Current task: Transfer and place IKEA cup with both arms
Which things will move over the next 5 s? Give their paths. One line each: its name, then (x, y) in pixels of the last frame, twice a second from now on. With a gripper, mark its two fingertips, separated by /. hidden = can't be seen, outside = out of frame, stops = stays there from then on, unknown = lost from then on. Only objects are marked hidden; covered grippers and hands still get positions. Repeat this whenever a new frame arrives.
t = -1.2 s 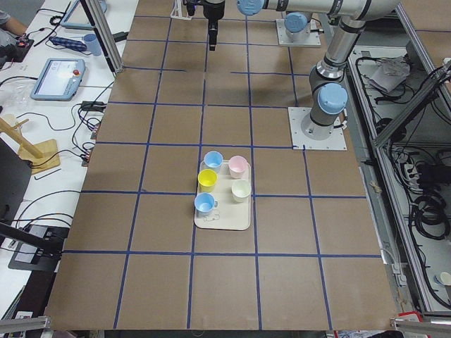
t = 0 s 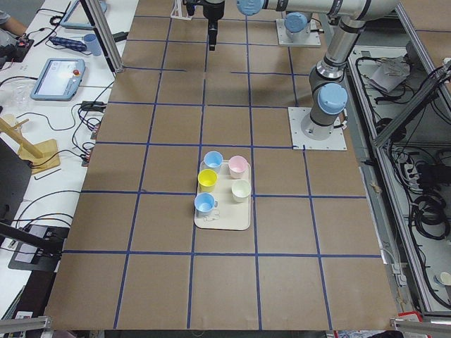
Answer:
robot's left gripper: (212, 51)/(212, 37) (212, 51)/(212, 37) (212, 51)/(212, 37) (212, 51)/(212, 37) (212, 53)/(212, 36) (215, 55)/(214, 35) (215, 45)/(213, 23) (215, 26)/(211, 3) (214, 10)/outside (211, 2)/outside (210, 4)/outside
robot's right gripper: outside outside outside outside outside outside outside outside outside outside outside/(214, 4)

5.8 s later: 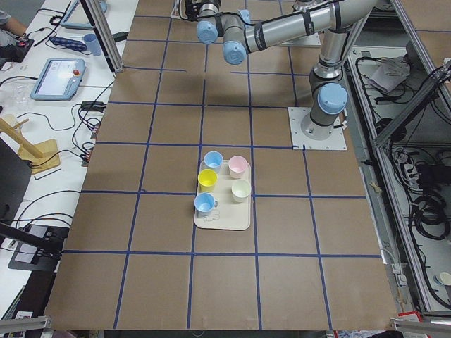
grey cup: hidden hidden hidden hidden hidden hidden (217, 51) (222, 82) (221, 109) (225, 135) (229, 159)
robot's left gripper: outside outside outside outside outside (210, 17)/(210, 16) (219, 49)/(219, 48) (224, 77)/(224, 76) (225, 105)/(226, 105) (235, 134)/(236, 134) (239, 161)/(240, 161)
robot's right gripper: outside/(214, 4) outside/(214, 3) outside/(214, 3) outside/(214, 3) outside outside outside outside outside stops

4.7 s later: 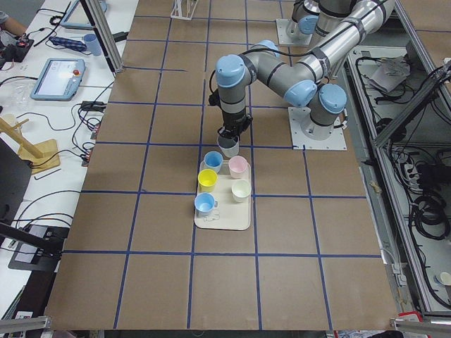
grey cup: (228, 146) (230, 167) (232, 189) (233, 210) (236, 213) (238, 213) stops
robot's left gripper: (237, 145)/(238, 144) (240, 173)/(241, 172) (244, 198)/(245, 198) (243, 209)/(244, 209) (242, 212)/(244, 212) (235, 213)/(253, 209) (237, 208)/(259, 200) (243, 193)/(262, 179) (242, 156)/(255, 138) (234, 113)/(242, 96) (227, 74)/(232, 59)

